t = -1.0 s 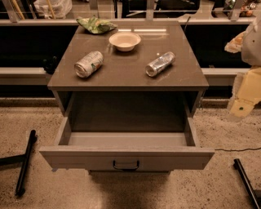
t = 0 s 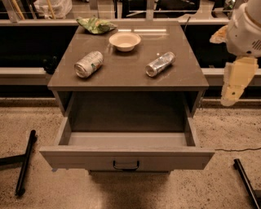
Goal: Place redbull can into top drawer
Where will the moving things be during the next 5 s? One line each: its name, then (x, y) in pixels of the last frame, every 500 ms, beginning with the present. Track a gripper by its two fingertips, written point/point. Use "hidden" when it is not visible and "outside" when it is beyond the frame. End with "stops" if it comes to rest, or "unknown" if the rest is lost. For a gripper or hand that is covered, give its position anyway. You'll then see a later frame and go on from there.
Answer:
silver redbull can: (160, 64) (160, 64) (160, 64) (160, 64) (160, 64) (160, 64) (160, 64) (159, 65) (157, 67) (155, 64) (154, 65)
robot gripper: (227, 103)/(211, 40) (213, 90)/(193, 37) (192, 80)/(173, 36) (188, 79)/(171, 37) (185, 80)/(171, 40) (180, 80)/(168, 41) (175, 81)/(165, 43) (169, 79)/(162, 48) (164, 76)/(159, 57) (161, 72)/(159, 56) (160, 73)/(158, 56)

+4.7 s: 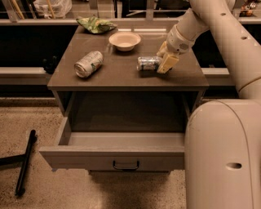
silver redbull can: (154, 64) (153, 66) (151, 71) (149, 77) (147, 84) (144, 94) (143, 109) (144, 116) (145, 119) (146, 121) (148, 121)
robot gripper: (160, 72)/(158, 55) (160, 74)/(158, 56) (158, 80)/(157, 61) (155, 87)/(155, 69) (153, 93)/(153, 76) (149, 104)/(150, 87) (148, 119)/(150, 103) (149, 125)/(151, 111) (149, 128)/(151, 114) stops

